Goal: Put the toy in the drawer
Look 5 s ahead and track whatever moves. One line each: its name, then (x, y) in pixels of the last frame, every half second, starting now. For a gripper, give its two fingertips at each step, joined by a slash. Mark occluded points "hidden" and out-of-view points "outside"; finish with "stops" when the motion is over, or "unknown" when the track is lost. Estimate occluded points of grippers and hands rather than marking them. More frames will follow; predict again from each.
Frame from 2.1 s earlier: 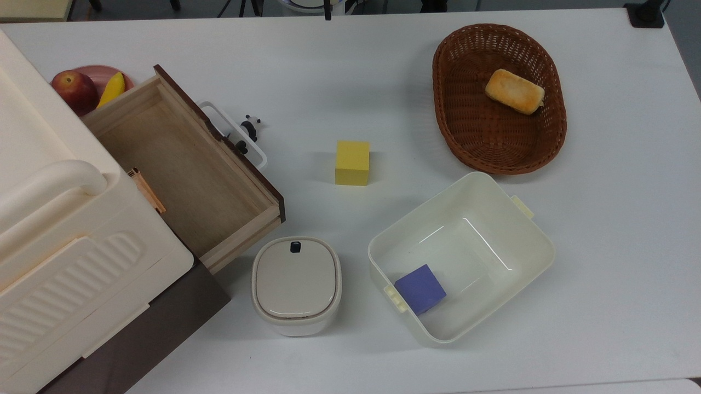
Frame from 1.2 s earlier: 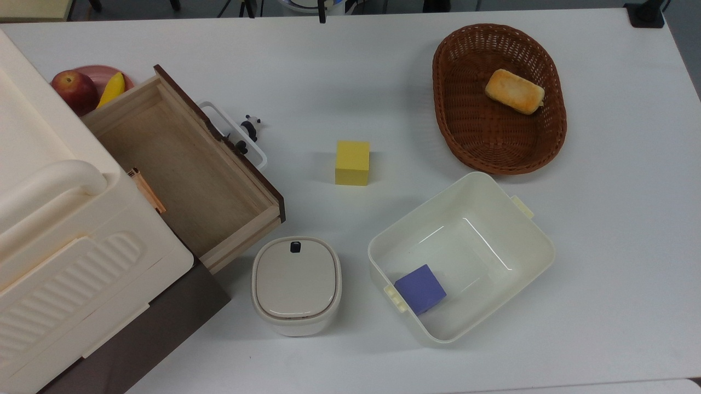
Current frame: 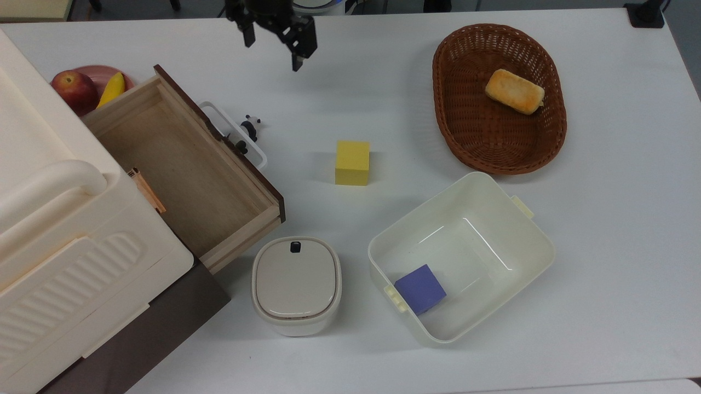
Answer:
panda toy: (243, 135) (243, 135) (243, 135) (243, 135) (243, 135) (243, 135) (243, 135) (241, 134) (245, 135) (263, 142) (286, 147)
gripper: (252, 45)/(296, 66) (240, 66)/(279, 89) (235, 81)/(273, 104) (240, 110)/(277, 132) (237, 116)/(274, 138) (234, 117)/(271, 138) (232, 119)/(268, 140) (237, 129)/(253, 137) (240, 129)/(257, 137) (259, 137)/(277, 144) (282, 144)/(300, 150)

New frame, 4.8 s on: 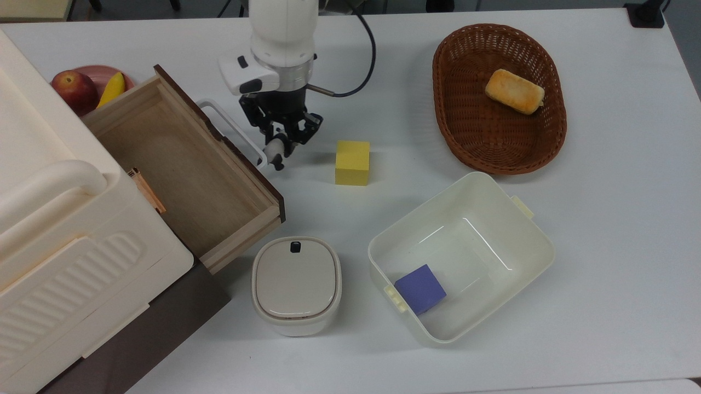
panda toy: (276, 147) (306, 148) (310, 144) (281, 142) (218, 137) (166, 134) (167, 143) (179, 159) (184, 165) stops
gripper: (270, 143)/(289, 149) (301, 144)/(321, 150) (306, 137)/(327, 143) (283, 136)/(305, 143) (214, 130)/(234, 139) (160, 125)/(179, 136) (167, 136)/(185, 146) (165, 136)/(190, 150) (162, 133)/(193, 150) (171, 104)/(214, 126) (243, 72)/(301, 87)

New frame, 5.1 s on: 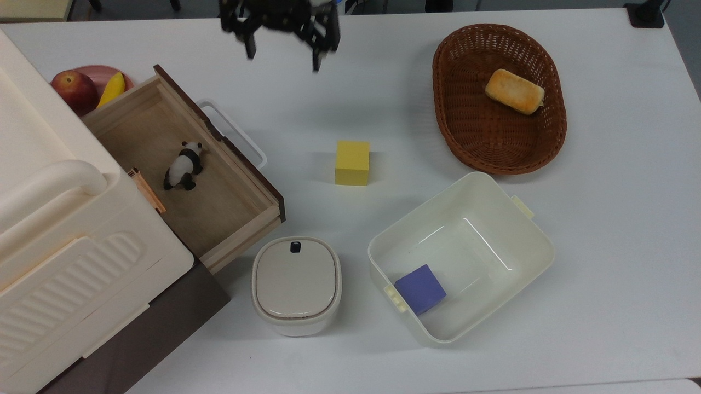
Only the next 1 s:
gripper: (253, 56)/(312, 68) (281, 15)/(343, 18) (280, 23)/(341, 26)

